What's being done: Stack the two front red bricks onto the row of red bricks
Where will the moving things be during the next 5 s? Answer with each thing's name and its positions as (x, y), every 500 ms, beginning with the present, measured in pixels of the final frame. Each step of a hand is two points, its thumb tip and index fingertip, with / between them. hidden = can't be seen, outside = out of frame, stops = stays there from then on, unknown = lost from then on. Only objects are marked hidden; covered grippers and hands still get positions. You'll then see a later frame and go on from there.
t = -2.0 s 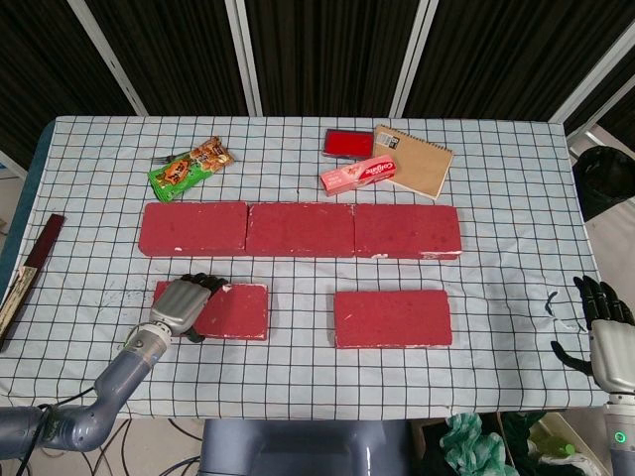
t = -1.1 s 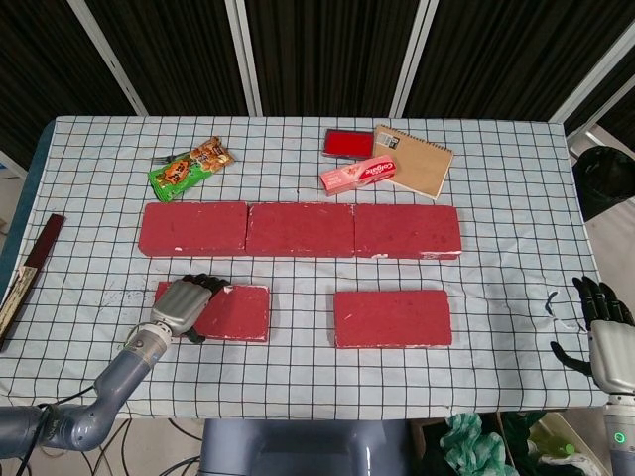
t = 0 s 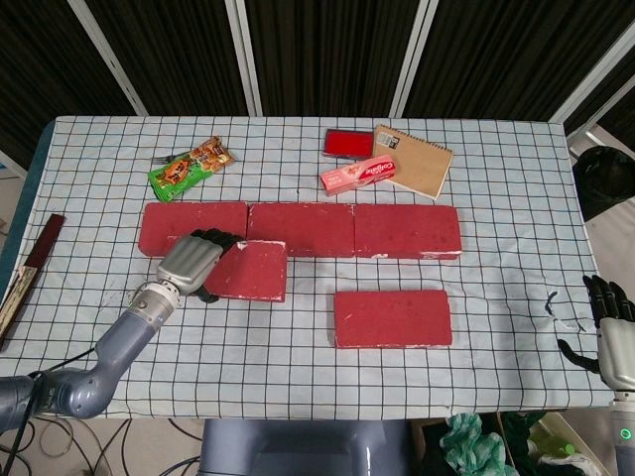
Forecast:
red brick: (227, 269) (233, 230) (237, 221) stops
left robot hand: (217, 298)/(244, 239) (226, 259)/(247, 200) (233, 247)/(254, 192) (232, 242)/(253, 187) (233, 244)/(254, 190) (235, 246)/(255, 191) (235, 247)/(257, 193) (235, 248)/(258, 193) (236, 247)/(258, 193) (237, 248)/(260, 190) (238, 247)/(261, 185)
right robot hand: (559, 340)/(583, 277) (571, 338)/(599, 276) (575, 336)/(604, 275) (575, 336)/(605, 275) (576, 335)/(607, 274) stops

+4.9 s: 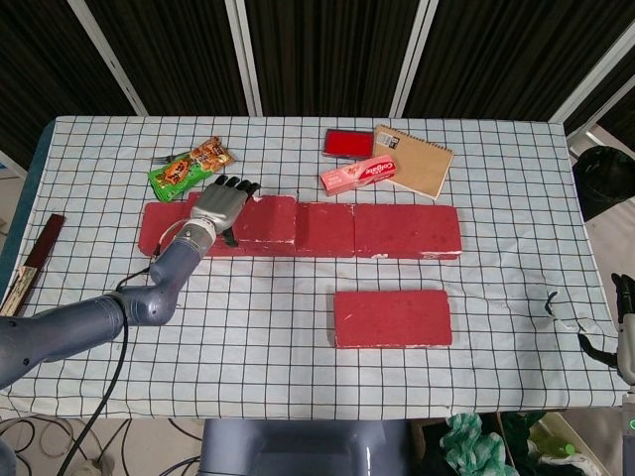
left robot hand: (237, 246)/(260, 185) (227, 261)/(250, 194) (159, 310)/(176, 238) (110, 348)/(120, 273) (100, 356)/(104, 284) (99, 352)/(102, 280) (98, 349)/(100, 277) (95, 346)/(96, 274) (94, 345)/(93, 273) stops
right robot hand: (579, 334)/(612, 274) (573, 336)/(604, 275) (552, 342)/(572, 275) (517, 350)/(519, 278) (469, 352)/(457, 280) (436, 349)/(424, 281) (417, 350)/(403, 285) (411, 350)/(395, 285) (406, 350)/(388, 286) (396, 352)/(373, 289) (386, 349)/(363, 287)

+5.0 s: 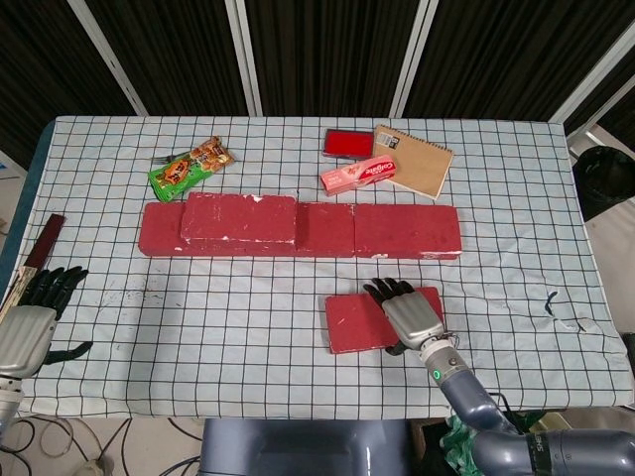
red brick: (384, 320) (384, 320) (384, 318) (419, 300) (460, 279) (441, 244) (408, 223) (388, 220) (382, 222) (372, 225) (367, 224)
left robot hand: (92, 343)/(88, 271) (91, 342)/(86, 270) (91, 342)/(86, 270) (91, 341)/(86, 269) (86, 337)/(78, 264) (80, 336)/(69, 263) (78, 334)/(66, 261) (78, 332)/(64, 259) stops
right robot hand: (386, 349)/(363, 287) (381, 351)/(357, 289) (379, 348)/(358, 289) (409, 331)/(392, 270) (447, 311)/(429, 245) (429, 273)/(413, 210) (397, 249)/(381, 190) (377, 245)/(363, 187) (371, 246)/(359, 190) (361, 250)/(349, 194) (356, 249)/(344, 193)

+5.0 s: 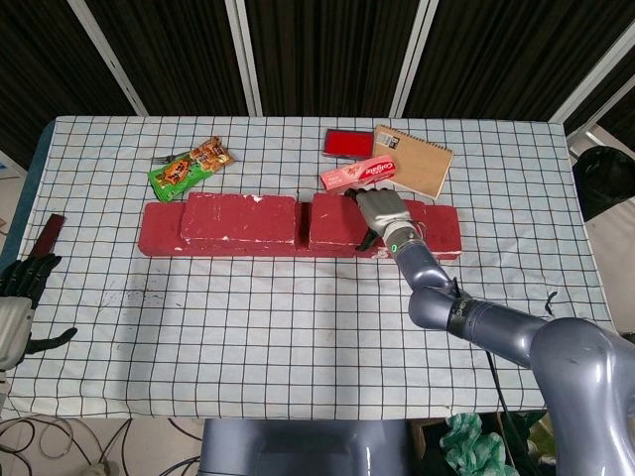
red brick: (367, 224) (360, 225) (356, 225) (354, 225) (353, 226) (352, 226) (352, 226) (354, 225) (354, 225) (351, 226) (348, 226)
right robot hand: (356, 249)/(344, 193) (348, 250)/(336, 195) (345, 250)/(333, 195) (343, 249)/(331, 195) (342, 250)/(330, 196) (342, 250)/(330, 196) (341, 250)/(330, 196) (343, 249)/(332, 195) (343, 249)/(332, 195) (339, 251)/(329, 196) (337, 251)/(326, 197)

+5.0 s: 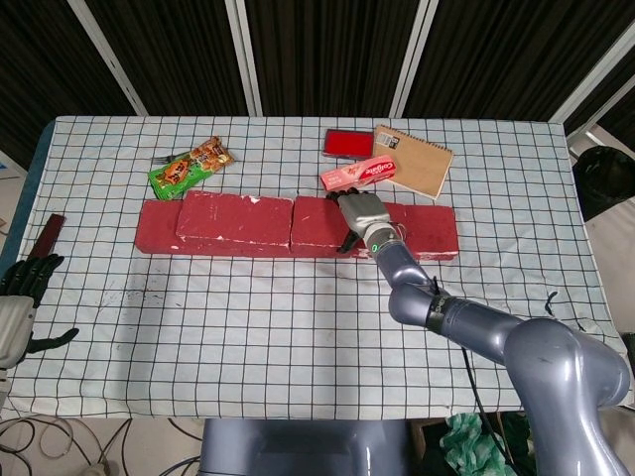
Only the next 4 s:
left robot hand: (78, 330)/(65, 258) (78, 330)/(65, 258) (78, 330)/(63, 258) (78, 330)/(63, 258) (78, 329)/(63, 258) (77, 329)/(62, 258) (78, 332)/(63, 260) (71, 337)/(55, 265) (61, 342)/(43, 269)
right robot hand: (337, 251)/(326, 197) (337, 253)/(325, 199) (333, 252)/(322, 197) (336, 252)/(323, 197) (336, 251)/(323, 196) (338, 252)/(325, 195) (362, 247)/(351, 182) (425, 258)/(421, 183) (493, 282)/(497, 201)

